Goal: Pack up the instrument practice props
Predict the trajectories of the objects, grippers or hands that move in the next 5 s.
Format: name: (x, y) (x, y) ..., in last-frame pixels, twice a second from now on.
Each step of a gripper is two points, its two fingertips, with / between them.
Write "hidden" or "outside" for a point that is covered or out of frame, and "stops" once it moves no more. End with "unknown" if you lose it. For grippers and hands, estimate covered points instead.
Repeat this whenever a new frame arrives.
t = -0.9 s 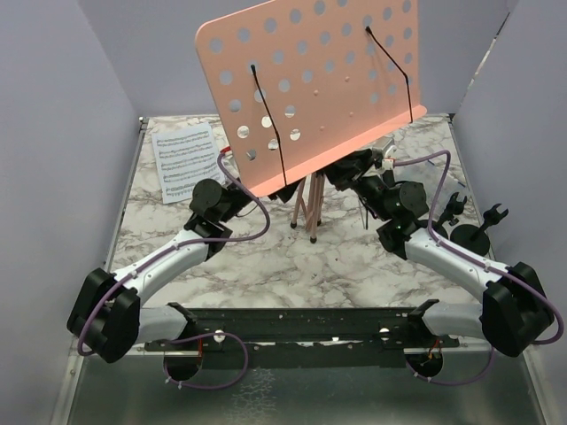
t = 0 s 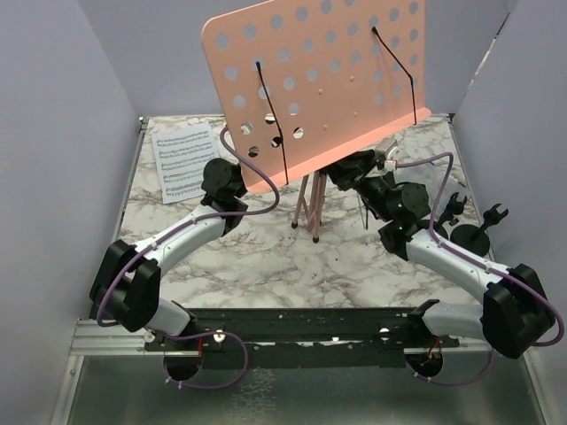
pink music stand: (315, 107) (313, 106) (311, 104) (310, 104) (308, 104) (309, 104) (311, 105) (310, 103) (303, 114) (297, 127) (284, 145)
robot's left gripper: (303, 119)/(321, 138) (319, 125)/(327, 133) (320, 126)/(323, 129) (320, 126)/(323, 129) (318, 127)/(321, 130) (319, 128)/(322, 131) (321, 128)/(324, 131) (317, 127)/(321, 130) (304, 127)/(308, 129) (295, 132)/(299, 133) (282, 148)/(286, 149)
robot's right gripper: (318, 152)/(320, 149) (317, 151)/(320, 148) (317, 186)/(330, 175) (314, 199)/(322, 192) (318, 180)/(327, 171) (306, 185)/(325, 167) (291, 180)/(311, 165) (292, 177)/(303, 170) (275, 188)/(285, 182) (264, 191)/(274, 190) (253, 201)/(262, 202)

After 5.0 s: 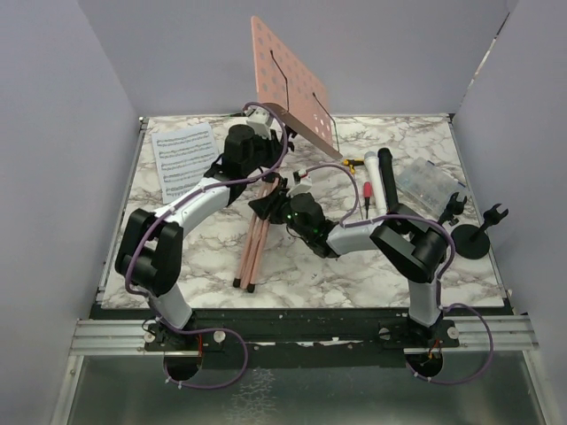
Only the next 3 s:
pink music stand: (284, 145) (283, 164) (284, 163) (280, 175) (279, 186) stops
robot's left gripper: (282, 148)/(286, 149) (286, 163)/(289, 164) (287, 161)/(290, 162) (279, 162)/(284, 164) (258, 180)/(272, 186) (214, 161)/(246, 165) (145, 184)/(184, 178)
robot's right gripper: (253, 201)/(262, 202) (254, 210)/(264, 214) (255, 209)/(266, 212) (279, 204)/(301, 202) (333, 197)/(363, 196) (386, 192)/(423, 197) (443, 207)/(475, 221)

